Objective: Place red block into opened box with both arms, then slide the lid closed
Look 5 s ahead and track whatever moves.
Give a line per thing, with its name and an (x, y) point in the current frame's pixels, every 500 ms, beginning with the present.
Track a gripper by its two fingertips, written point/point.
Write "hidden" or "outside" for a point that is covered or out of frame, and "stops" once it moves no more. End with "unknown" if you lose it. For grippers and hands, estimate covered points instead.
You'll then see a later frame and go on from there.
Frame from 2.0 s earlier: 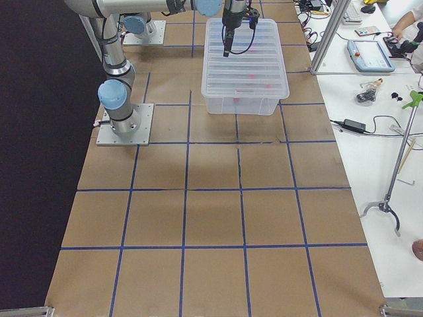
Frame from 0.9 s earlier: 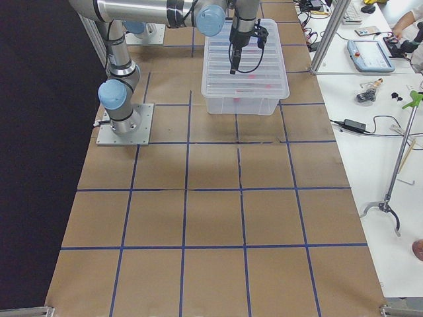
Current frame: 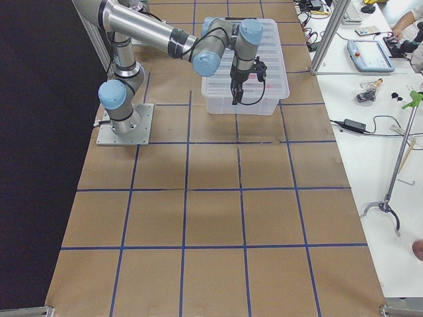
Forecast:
clear plastic box lid: (244, 57) (244, 57) (245, 65) (246, 72) (247, 77) (248, 82) (249, 85) stops
right gripper: (235, 104)/(237, 100) (233, 111)/(237, 107) (235, 120)/(238, 115) (237, 128)/(240, 124) (241, 135)/(244, 130) (246, 141)/(249, 136) (248, 144)/(252, 140) (242, 136)/(246, 132) (235, 108)/(238, 104) (228, 77)/(230, 73) (224, 65)/(226, 61)
left gripper: outside outside outside outside outside outside (233, 17)/(248, 17) (237, 21)/(244, 21) (238, 24)/(243, 24) (237, 28)/(243, 28) (236, 31)/(242, 31)

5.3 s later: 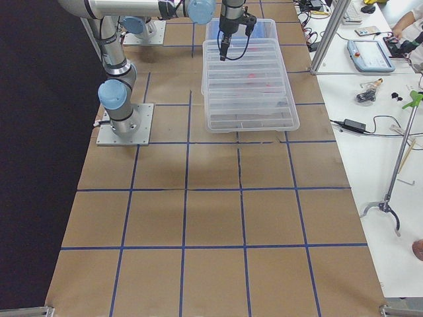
right gripper: (222, 61)/(224, 57) (222, 61)/(224, 57) (222, 61)/(224, 58) (222, 61)/(224, 58) (222, 61)/(224, 58) (226, 67)/(228, 63) (230, 95)/(232, 91) (234, 126)/(237, 122) (237, 152)/(240, 147) stops

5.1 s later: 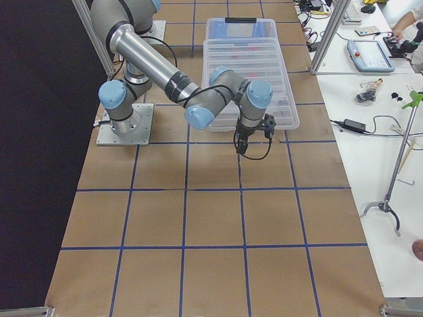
clear plastic box lid: (249, 84) (248, 80) (247, 75) (247, 71) (247, 66) (247, 61) (246, 60) stops
right gripper: (240, 154)/(243, 149) (240, 147)/(242, 142) (239, 141)/(242, 136) (239, 134)/(242, 129) (240, 127)/(243, 122) (240, 120)/(243, 115) (243, 112)/(245, 108) (246, 105)/(248, 100) (244, 93)/(246, 88) (238, 76)/(239, 72) (231, 60)/(233, 57)

